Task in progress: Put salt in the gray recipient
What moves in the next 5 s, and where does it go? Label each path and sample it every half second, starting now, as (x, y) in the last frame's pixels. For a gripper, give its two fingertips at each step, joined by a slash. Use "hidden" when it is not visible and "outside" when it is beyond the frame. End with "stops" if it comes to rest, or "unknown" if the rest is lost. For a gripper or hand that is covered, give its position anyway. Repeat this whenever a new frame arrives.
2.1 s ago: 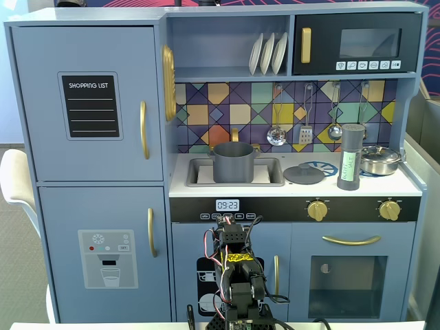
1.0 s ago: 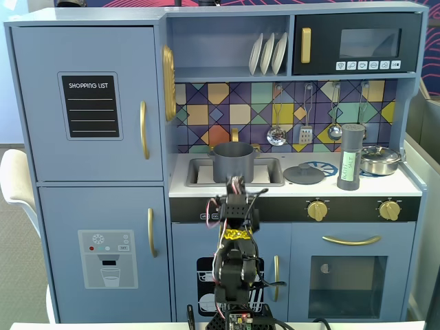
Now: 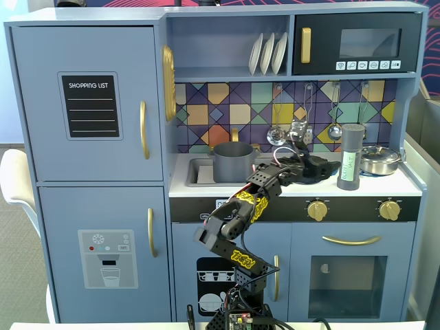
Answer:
gray salt shaker with green label: (351, 157) (351, 157) (351, 157) (351, 157) (350, 155) (321, 134) (285, 108) (235, 110) (219, 111) (219, 115) (224, 123)
black robot gripper: (340, 164)/(318, 159) (351, 157)/(328, 156) (362, 158)/(339, 157) (366, 155)/(342, 154) (364, 149)/(341, 148) (334, 133)/(312, 128) (296, 115)/(276, 105) (233, 120)/(237, 102) (214, 121)/(227, 104) (212, 124)/(228, 108) (218, 130)/(234, 116)

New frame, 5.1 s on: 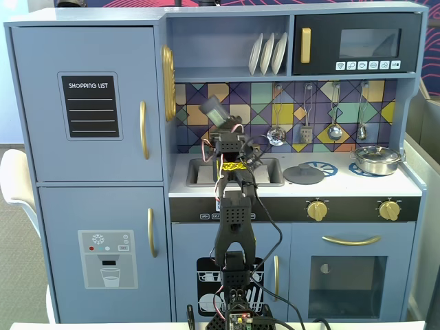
gray salt shaker with green label: (225, 124) (214, 113) (221, 118) (232, 109) (313, 113) (338, 138) (346, 155) (351, 157) stops
black robot gripper: (219, 131)/(235, 118) (207, 121)/(224, 107) (214, 126)/(231, 112) (229, 118)/(239, 102) (324, 122)/(305, 105) (355, 130)/(330, 131) (361, 147)/(338, 146) (367, 150)/(343, 150) (368, 155)/(344, 152) (345, 165)/(324, 160) (297, 179)/(281, 175)

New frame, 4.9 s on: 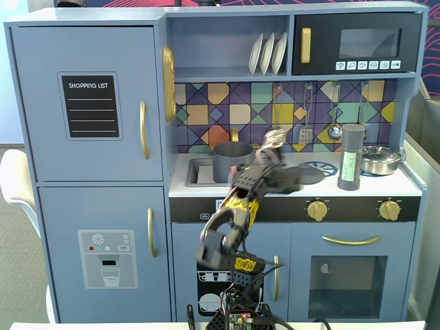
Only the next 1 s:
black robot gripper: (302, 175)/(285, 170) (275, 198)/(263, 196) (247, 222)/(241, 221)

